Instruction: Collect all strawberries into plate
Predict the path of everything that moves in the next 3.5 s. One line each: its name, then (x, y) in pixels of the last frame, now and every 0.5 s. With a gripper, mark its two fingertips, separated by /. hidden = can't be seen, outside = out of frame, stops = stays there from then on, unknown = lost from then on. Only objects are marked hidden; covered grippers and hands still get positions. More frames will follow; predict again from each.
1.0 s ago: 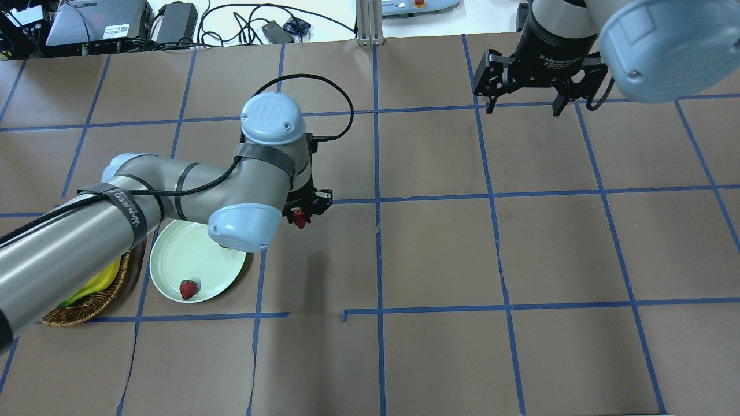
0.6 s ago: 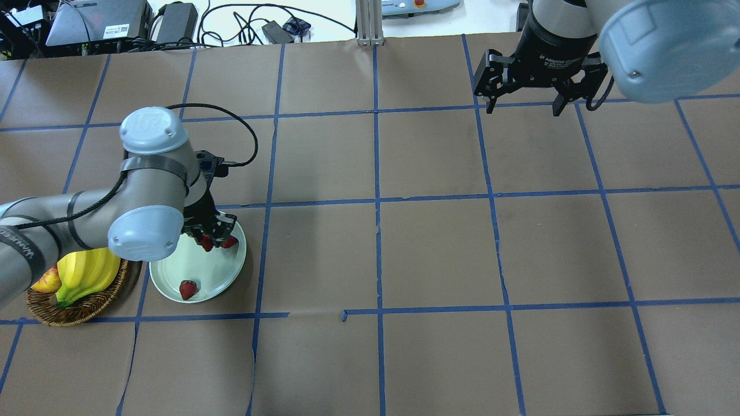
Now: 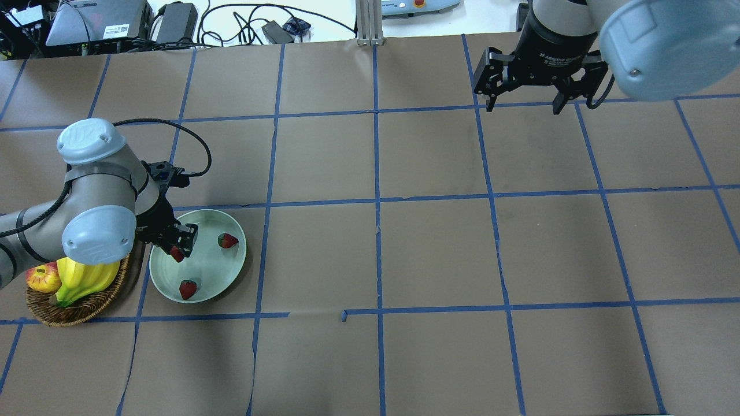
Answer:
red strawberry: (177, 252) (182, 236) (179, 236) stops
robot's left gripper: (173, 251)/(189, 253) (161, 230)/(202, 233) (183, 165)/(230, 165) (197, 126)/(253, 124) (175, 121)/(235, 117) (173, 120)/(233, 115) (185, 125)/(244, 119) (185, 125)/(244, 120)

